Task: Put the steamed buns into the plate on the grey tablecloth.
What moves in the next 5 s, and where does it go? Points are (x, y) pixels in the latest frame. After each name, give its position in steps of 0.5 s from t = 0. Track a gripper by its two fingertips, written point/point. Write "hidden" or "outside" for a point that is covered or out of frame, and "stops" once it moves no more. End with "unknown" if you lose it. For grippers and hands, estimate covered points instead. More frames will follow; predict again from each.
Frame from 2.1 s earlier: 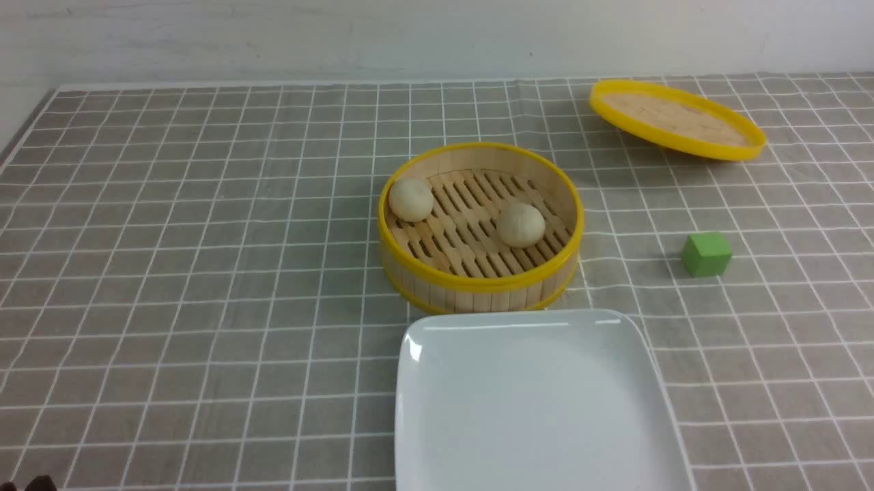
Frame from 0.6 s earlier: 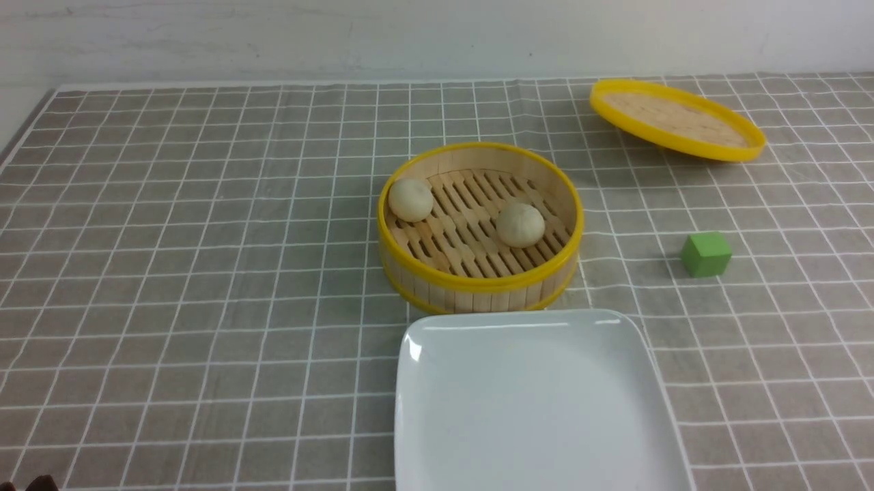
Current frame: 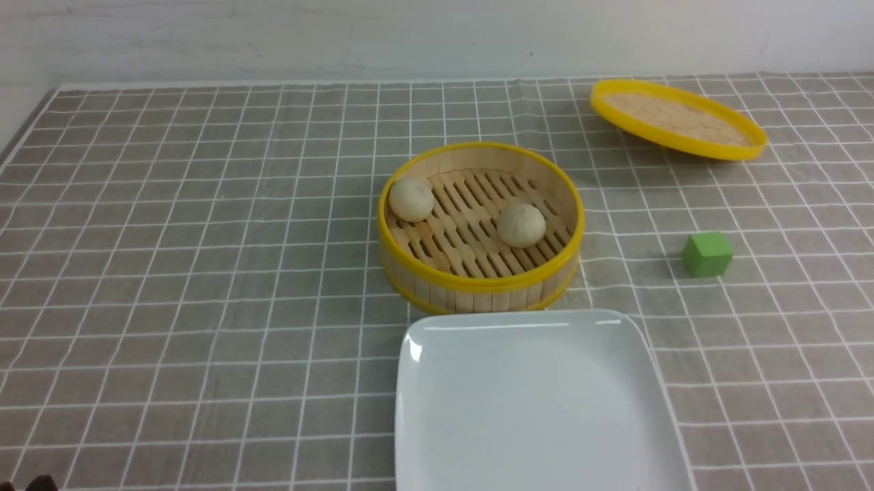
white steamed bun: (520, 225) (520, 225) (520, 225) (521, 225) (527, 221) (538, 255) (549, 355) (560, 454) stops
robot's left gripper: outside (99, 489)/(102, 465) (105, 476)/(101, 452) (123, 474)/(133, 450) outside outside outside (110, 459)/(140, 441) (224, 289)/(232, 286) (384, 194)/(399, 197) (410, 193)/(443, 209)
robot's right gripper: outside outside (679, 304)/(713, 306) (511, 226)/(548, 212) (515, 226)/(534, 217) (593, 176)/(596, 174) (576, 404)/(588, 398) (574, 402)/(617, 371) (862, 372)/(862, 372) outside outside

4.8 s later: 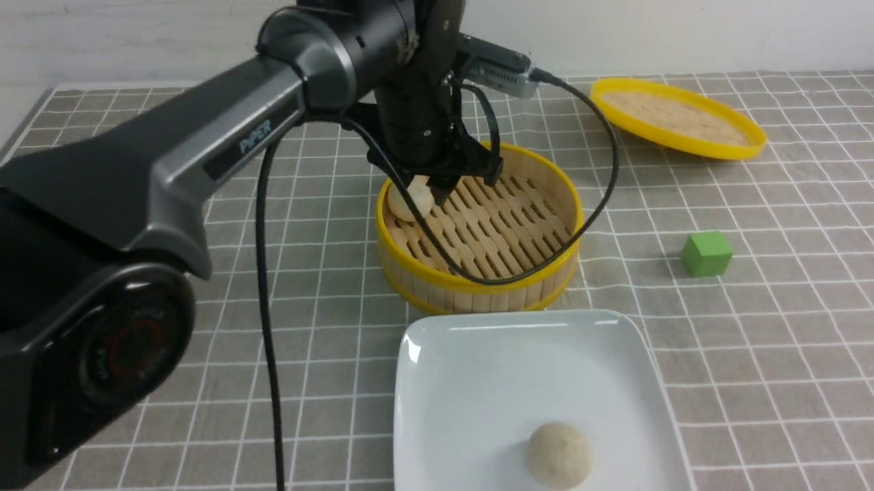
white steamed bun: (411, 199) (408, 205) (410, 206) (454, 205) (515, 327) (542, 421) (531, 408) (514, 371) (497, 334) (480, 341) (484, 342)
robot's left gripper: (409, 183)/(442, 196) (402, 203)/(431, 220) (416, 201)/(418, 202) (401, 47)/(404, 47) (529, 423)/(531, 423) (520, 437)/(527, 437) (480, 413)/(523, 416) (428, 363)/(475, 373) (416, 348)/(416, 348) (407, 341)/(407, 341) (407, 334)/(409, 335)
robot's right gripper: outside outside outside outside (866, 420)/outside (855, 439)/(865, 435) outside outside outside outside outside

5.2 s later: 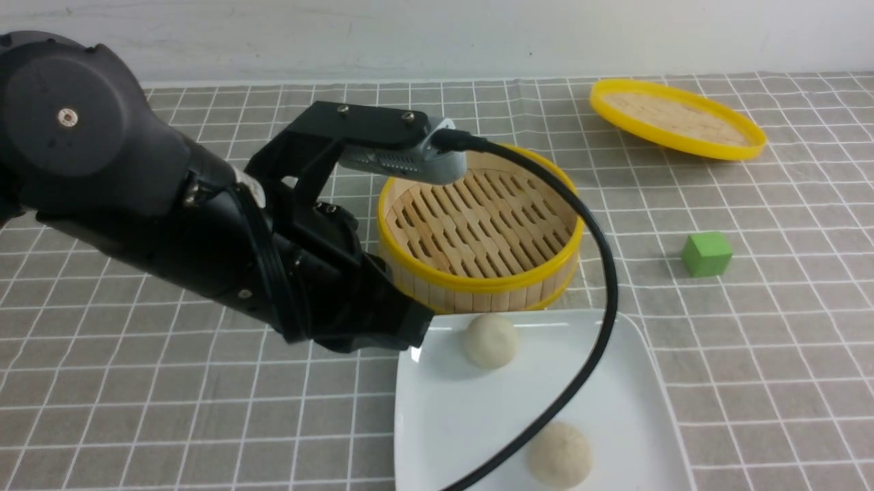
robot's left gripper: (406, 334)/(408, 335) (393, 331)/(397, 333) (392, 331)/(396, 333) (363, 291)/(367, 293) (137, 382)/(141, 384) (188, 402)/(192, 402) (172, 414)/(179, 415) (36, 447)/(46, 446) outside stops

